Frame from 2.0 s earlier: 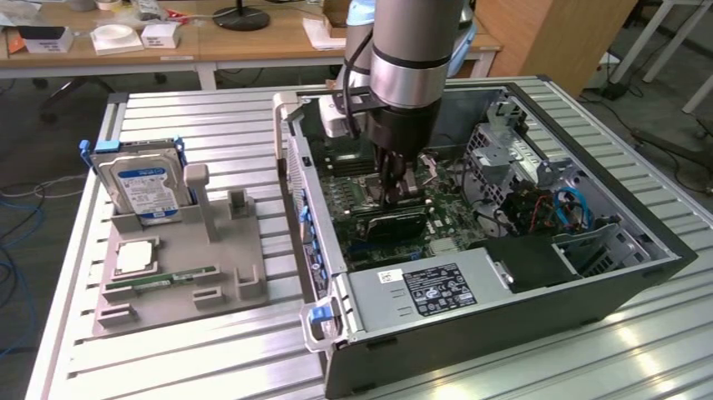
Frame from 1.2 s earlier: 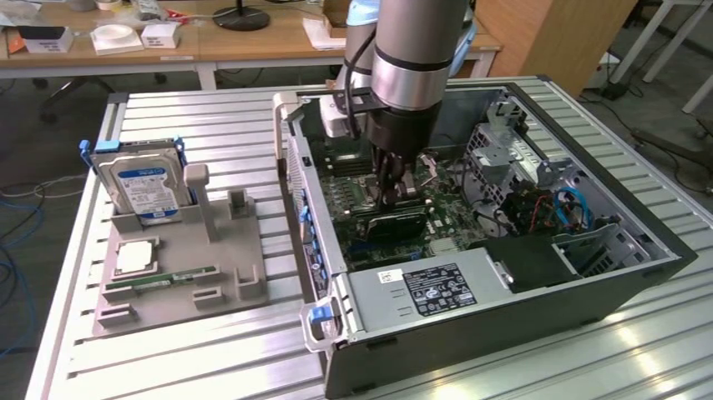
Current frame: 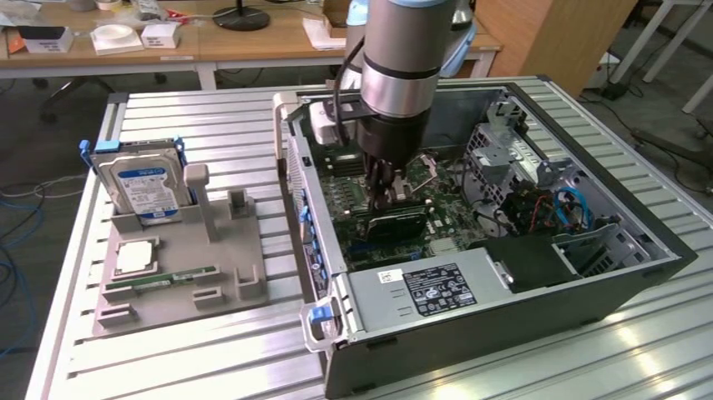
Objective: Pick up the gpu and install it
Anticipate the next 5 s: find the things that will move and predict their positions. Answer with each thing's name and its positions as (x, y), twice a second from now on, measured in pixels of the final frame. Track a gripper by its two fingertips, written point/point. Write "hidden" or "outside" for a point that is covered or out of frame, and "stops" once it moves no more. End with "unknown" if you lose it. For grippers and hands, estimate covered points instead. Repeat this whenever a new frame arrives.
gripper: (376, 213)/(376, 213) (371, 215)/(371, 215) (365, 214)/(365, 215) (363, 215)/(363, 215) (365, 215)/(365, 215) (366, 215)/(366, 215) (367, 214)/(367, 215) (366, 214)/(366, 215) (364, 215)/(364, 215) stops

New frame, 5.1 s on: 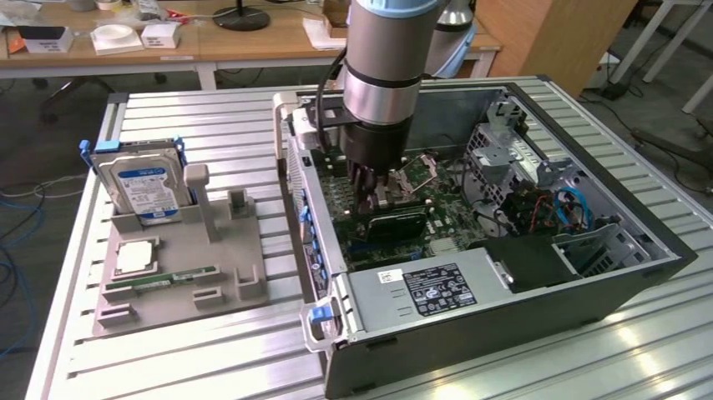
gripper: (361, 218)/(361, 218) (360, 219)/(361, 219) (360, 220)/(360, 221) (360, 221)/(360, 221) (360, 222)/(360, 222) (360, 219)/(360, 220) (361, 217)/(361, 217) (366, 216)/(366, 216) (372, 215)/(372, 215) (378, 214)/(378, 214) (384, 213)/(384, 213)

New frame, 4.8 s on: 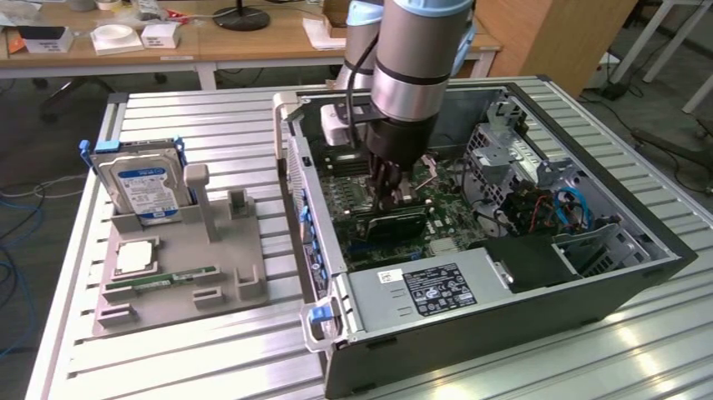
gripper: (382, 213)/(382, 213) (387, 212)/(387, 212) (393, 211)/(393, 211) stops

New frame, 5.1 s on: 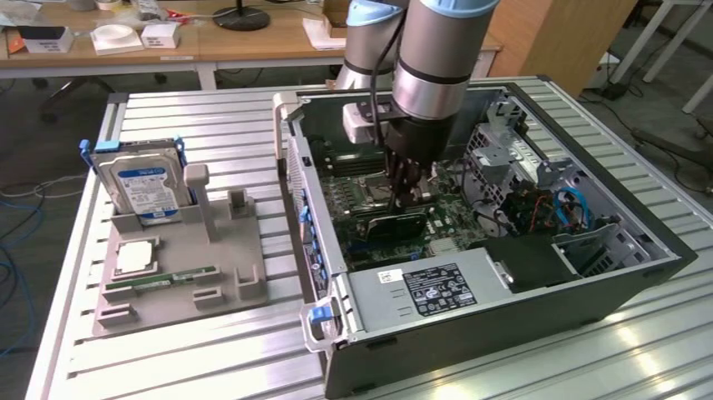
gripper: (395, 211)/(395, 211) (387, 212)/(387, 212) (378, 214)/(378, 214) (373, 214)/(373, 214) (366, 214)/(366, 215) (360, 214)/(360, 214) (349, 214)/(349, 214) (339, 212)/(339, 212) (332, 207)/(332, 207) stops

